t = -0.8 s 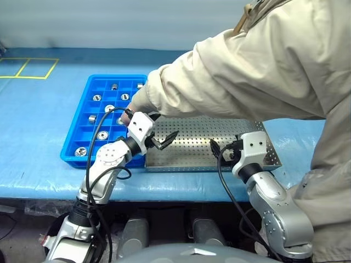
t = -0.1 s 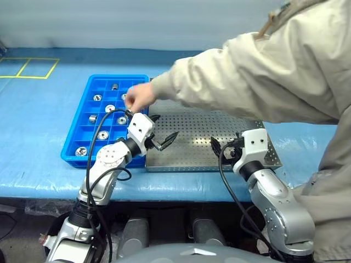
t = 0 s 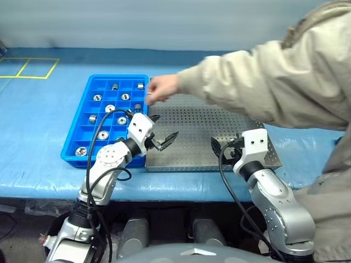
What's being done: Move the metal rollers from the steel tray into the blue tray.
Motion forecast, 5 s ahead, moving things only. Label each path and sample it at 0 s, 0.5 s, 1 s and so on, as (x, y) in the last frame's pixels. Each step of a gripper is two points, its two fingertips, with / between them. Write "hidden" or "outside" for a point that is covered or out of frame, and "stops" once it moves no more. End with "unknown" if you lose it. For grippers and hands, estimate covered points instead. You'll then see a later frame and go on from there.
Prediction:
metal roller: hidden hidden (203, 128) (205, 128) (205, 129) (192, 117) (170, 109) (170, 117) (170, 125) hidden hidden
left gripper: (160, 116)/(179, 131) (158, 116)/(177, 132) (156, 117)/(176, 132) (155, 119)/(174, 134) (153, 118)/(173, 133) (133, 115)/(155, 127) (111, 114)/(137, 122) (119, 112)/(144, 121) (126, 109)/(150, 120) (143, 108)/(165, 121) (158, 109)/(177, 125)
right gripper: (211, 138)/(237, 133) (210, 132)/(235, 129) (209, 126)/(232, 124) (203, 125)/(222, 123) (200, 128)/(213, 125) (187, 117)/(197, 115) (166, 108)/(177, 106) (168, 108)/(184, 105) (171, 107)/(191, 103) (191, 117)/(215, 111) (209, 133)/(235, 125)

